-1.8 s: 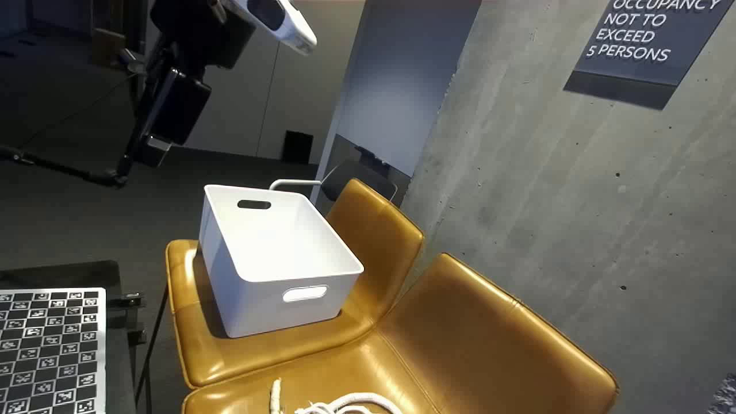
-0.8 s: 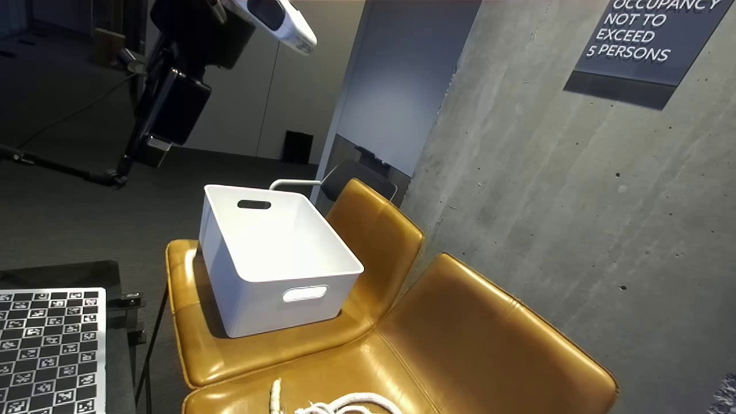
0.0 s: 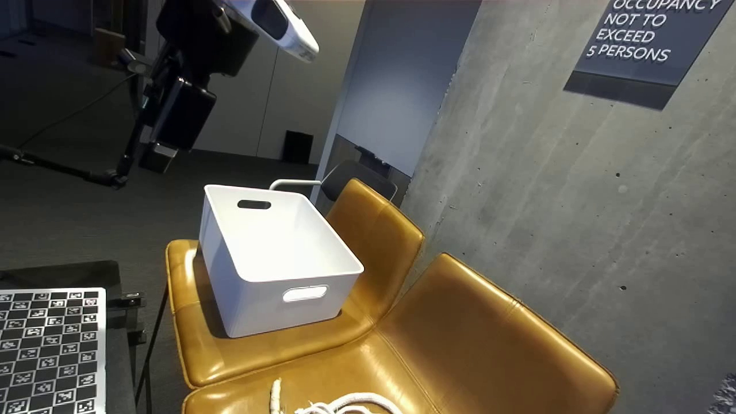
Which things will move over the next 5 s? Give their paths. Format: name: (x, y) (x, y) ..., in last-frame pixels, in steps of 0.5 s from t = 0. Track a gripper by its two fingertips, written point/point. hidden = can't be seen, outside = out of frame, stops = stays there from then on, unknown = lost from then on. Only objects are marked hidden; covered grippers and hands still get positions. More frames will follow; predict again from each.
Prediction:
gripper: (150, 169)/(149, 128) (250, 251)/(241, 208) (326, 367)/(304, 306) outside outside outside outside outside outside outside outside

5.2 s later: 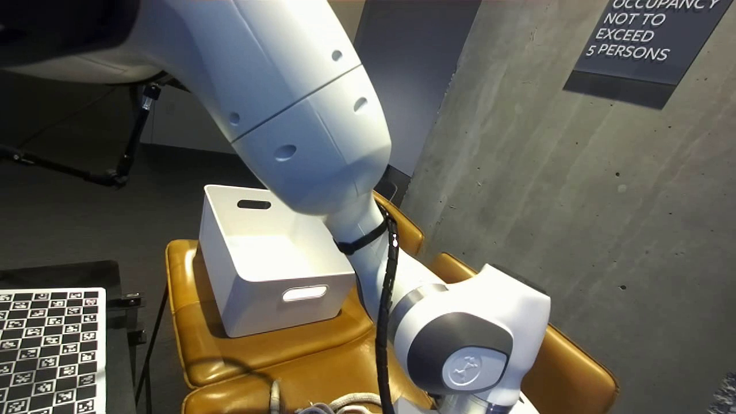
white rope: (368, 404) (368, 404) (368, 404) (368, 404) (368, 404) (368, 404) (368, 404) (403, 365) (370, 287) (339, 248) (308, 209)
gripper: outside outside outside outside outside outside (441, 411)/(435, 407) (432, 293)/(428, 292) (406, 158)/(402, 158) (349, 54)/(346, 54) (302, 57)/(299, 57)

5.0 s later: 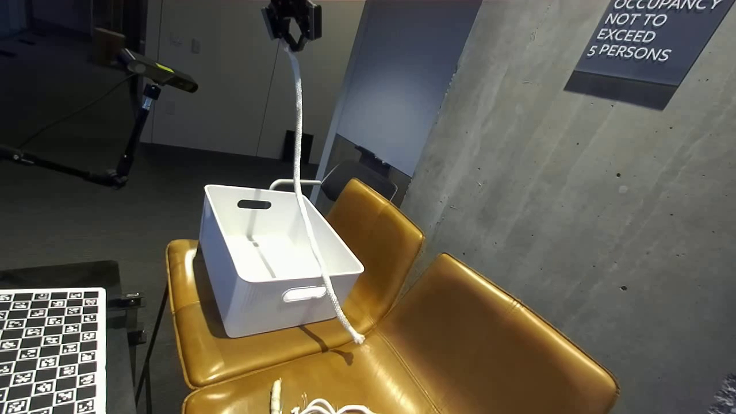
white rope: (308, 209) (305, 243) (301, 262) (299, 263) (299, 263) (299, 263) (299, 263) (299, 263) (296, 256) (289, 251) (279, 247)
gripper: (302, 57)/(299, 57) (296, 118)/(294, 117) (301, 188)/(292, 186) (331, 243)/(303, 233) (384, 297)/(345, 276) (383, 283)/(357, 255) (376, 307)/(359, 276) (375, 310)/(369, 292) (370, 285)/(370, 283) (327, 222)/(326, 221) (285, 242)/(281, 231)

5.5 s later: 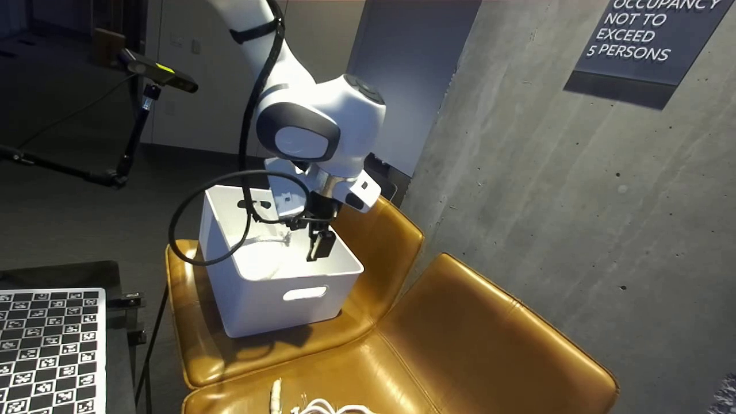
gripper: (310, 260)/(300, 230) (344, 306)/(330, 258) (364, 411)/(350, 346) outside outside outside outside outside outside outside outside

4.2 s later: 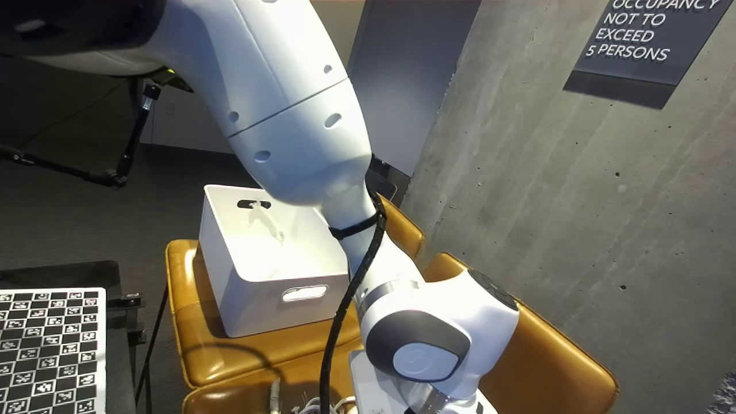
thick braided white rope: (276, 402) (276, 402) (276, 402) (276, 402) (277, 402) (277, 402) (306, 406) (369, 381) (384, 299) (366, 235) (341, 220)
tangled thin white cord: (332, 411) (332, 411) (332, 411) (332, 411) (332, 411) (332, 411) (338, 410) (352, 405) (358, 400) stops
gripper: outside outside outside outside outside outside outside (418, 378)/(415, 373) (416, 246)/(413, 243) (404, 189)/(400, 187) (357, 168)/(354, 166)

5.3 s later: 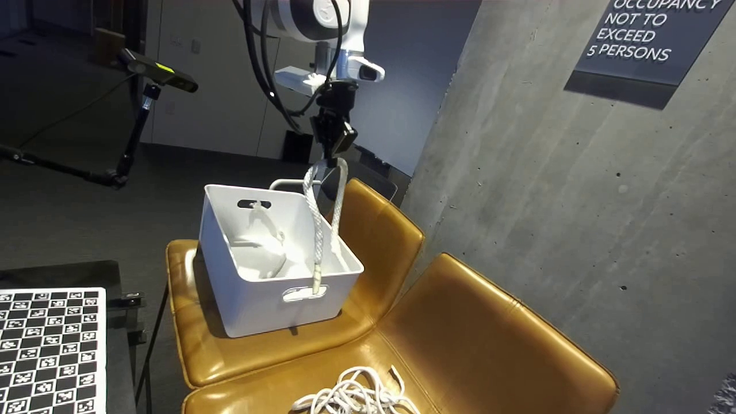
white rope: (268, 244) (268, 244) (267, 246) (266, 250) (265, 255) (268, 261) stops
thick braided white rope: (324, 219) (307, 222) (295, 230) (290, 244) (285, 258) (286, 267) stops
gripper: (332, 168)/(329, 166) (300, 175)/(297, 174) (294, 181)/(291, 180) (269, 198)/(265, 196) (300, 256)/(286, 246) (344, 283)/(321, 260) (376, 337)/(350, 295) (386, 391)/(363, 342) (364, 391)/(346, 350) (353, 385)/(346, 368) (360, 400)/(351, 377)

